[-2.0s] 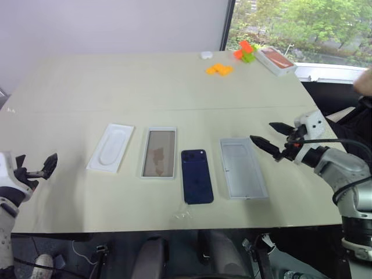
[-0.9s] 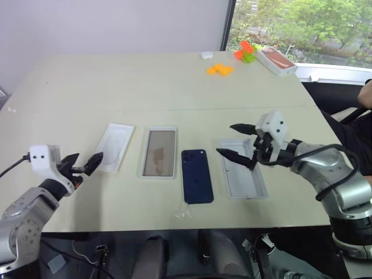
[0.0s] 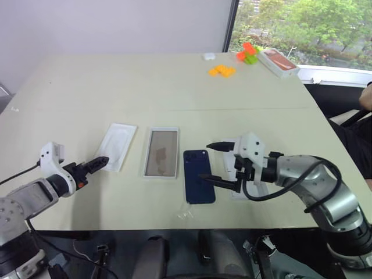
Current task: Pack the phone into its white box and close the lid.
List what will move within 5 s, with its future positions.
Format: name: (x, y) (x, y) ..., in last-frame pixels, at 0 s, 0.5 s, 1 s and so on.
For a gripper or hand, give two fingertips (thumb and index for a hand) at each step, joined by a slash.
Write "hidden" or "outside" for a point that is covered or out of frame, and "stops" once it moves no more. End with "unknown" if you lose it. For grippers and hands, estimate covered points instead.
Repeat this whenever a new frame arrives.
white moulded insert tray: (115, 147) (122, 141) (121, 135) (149, 138) (159, 141) (156, 145) (156, 148) stops
left gripper: (107, 161)/(109, 158) (106, 162)/(107, 160) (100, 152)/(101, 150) (125, 149)/(126, 147) (136, 151)/(137, 149) (137, 158)/(137, 156) (140, 162)/(141, 154) (133, 167)/(139, 162) (117, 167)/(131, 169) (101, 166)/(122, 175) (104, 170)/(126, 182)
right gripper: (206, 146)/(198, 176) (205, 146)/(197, 176) (204, 147)/(196, 177) (203, 148)/(195, 178) (203, 148)/(195, 178) (203, 149)/(195, 179) (203, 149)/(195, 180) (191, 151)/(185, 175) (172, 155)/(168, 170) (153, 158)/(151, 164) (150, 160)/(149, 165)
human hand: outside outside outside outside outside outside (370, 28)/(368, 20) (316, 45)/(316, 38) (308, 59)/(306, 55) (300, 73)/(297, 72) (323, 67)/(317, 61)

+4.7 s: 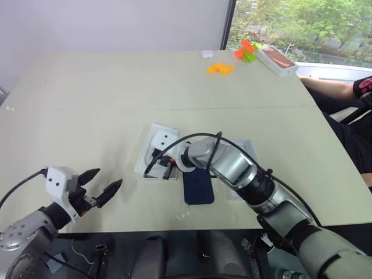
white moulded insert tray: (156, 149) (156, 151) (158, 153) (159, 153) (160, 153) (162, 154) (164, 154) (164, 154) (164, 154) (163, 154) (159, 154)
left gripper: (100, 169)/(123, 179) (107, 171)/(128, 183) (111, 174)/(132, 187) (112, 173)/(133, 187) (113, 173)/(134, 187) (115, 173)/(135, 186) stops
right gripper: (151, 160)/(150, 164) (150, 161)/(149, 165) (154, 161)/(153, 165) (154, 164)/(153, 168) (153, 166)/(152, 170) (159, 164)/(158, 168) (167, 157)/(166, 161) (164, 156)/(164, 160) (170, 153)/(170, 157) (175, 155)/(174, 160) (170, 157)/(169, 161)
human hand: (300, 77)/(296, 76) (338, 61)/(330, 51) (366, 55)/(359, 41) outside outside outside outside outside outside outside outside

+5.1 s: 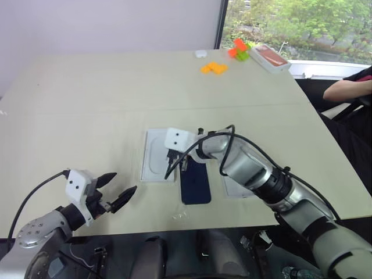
white moulded insert tray: (158, 154) (158, 154) (158, 154) (158, 154) (158, 154) (158, 153) (159, 148) (160, 143) (170, 128) (176, 123) (177, 124)
white phone box base: (158, 155) (158, 155) (158, 155) (158, 155) (158, 155) (158, 154) (159, 149) (160, 144) (170, 129) (176, 124) (177, 125)
left gripper: (117, 173)/(137, 186) (120, 173)/(139, 186) (119, 174)/(139, 187) (122, 177)/(141, 191) (123, 181)/(141, 196) (120, 184)/(138, 198) (118, 183)/(137, 197) (117, 182)/(136, 197) (119, 180)/(138, 195) (124, 177)/(142, 191) (141, 171)/(159, 180)
right gripper: (169, 157)/(168, 161) (155, 156)/(154, 160) (157, 138)/(156, 141) (171, 141)/(170, 145) (178, 160)/(175, 171) (166, 165)/(164, 183) (164, 164)/(162, 175) (162, 163)/(160, 168) (169, 148)/(167, 151) (177, 141)/(173, 149) (196, 148)/(192, 154)

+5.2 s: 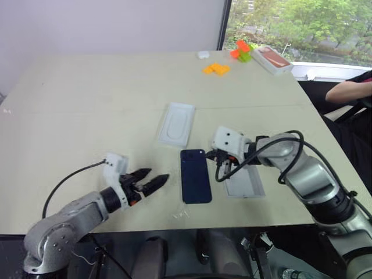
dark blue phone: (196, 176) (196, 176) (192, 177) (184, 180) (184, 180) (181, 180) (180, 180) (181, 180) (180, 179) stops
left gripper: (152, 169)/(169, 174) (166, 173)/(176, 175) (179, 177)/(182, 177) (180, 178)/(184, 177) (179, 178)/(183, 178) (178, 178)/(183, 178) (178, 178)/(182, 177) (178, 178)/(183, 177) (177, 178)/(181, 177) (176, 177)/(180, 175) (173, 177)/(177, 174)
right gripper: (207, 153)/(204, 156) (210, 167)/(208, 171) (208, 178)/(207, 183) (192, 178)/(191, 182) (201, 164)/(200, 167) (197, 177)/(197, 181) (190, 175)/(190, 179) (189, 176)/(189, 180) (193, 172)/(194, 176) (190, 170)/(190, 173) (189, 169)/(190, 173)
human hand: outside outside outside outside outside outside outside outside outside (328, 68)/(320, 74) (293, 74)/(291, 77)

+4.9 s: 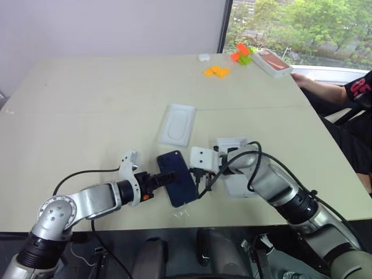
dark blue phone: (178, 178) (177, 176) (177, 178) (176, 178) (173, 178) (171, 178) stops
left gripper: (174, 178)/(177, 175) (171, 176)/(177, 168) (170, 177)/(176, 171) (165, 178)/(169, 174) (167, 176)/(171, 171) (166, 176)/(171, 170) (165, 176)/(170, 170) (163, 176)/(168, 170) (162, 176)/(167, 169) stops
right gripper: (189, 169)/(189, 173) (189, 169)/(190, 173) (189, 169)/(190, 173) (188, 170)/(188, 173) (184, 169)/(185, 173) (183, 169)/(184, 172) stops

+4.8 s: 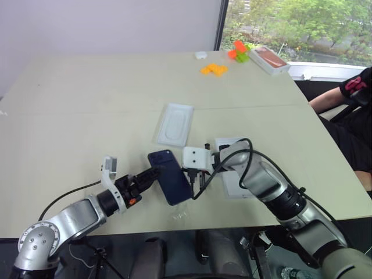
white moulded insert tray: (177, 124) (177, 124) (177, 124) (177, 124) (177, 124) (177, 124) (177, 124) (179, 125) (185, 133) (189, 153) (191, 166)
white phone box base: (177, 125) (177, 125) (177, 125) (177, 125) (177, 125) (177, 125) (177, 125) (179, 126) (185, 135) (189, 155) (191, 167)
dark blue phone: (170, 177) (168, 177) (166, 177) (166, 177) (166, 177) (155, 170) (141, 165) (129, 162) (129, 156) (150, 157) (172, 159)
left gripper: (160, 174)/(164, 167) (164, 175)/(168, 168) (165, 176)/(170, 170) (164, 179)/(168, 172) (163, 181)/(166, 175) (151, 176)/(153, 171) (138, 171)/(139, 168) (128, 167)/(129, 164) (127, 162)/(128, 158) (147, 162)/(148, 159) (168, 164)/(169, 161)
right gripper: (182, 169)/(183, 172) (179, 169)/(180, 172) (178, 169)/(178, 173) (177, 169)/(178, 173) (177, 169)/(177, 173) (181, 164)/(181, 167) (182, 155)/(180, 161) (181, 146)/(177, 154) (189, 155)/(187, 160) (194, 171)/(194, 186) (202, 173)/(203, 193)

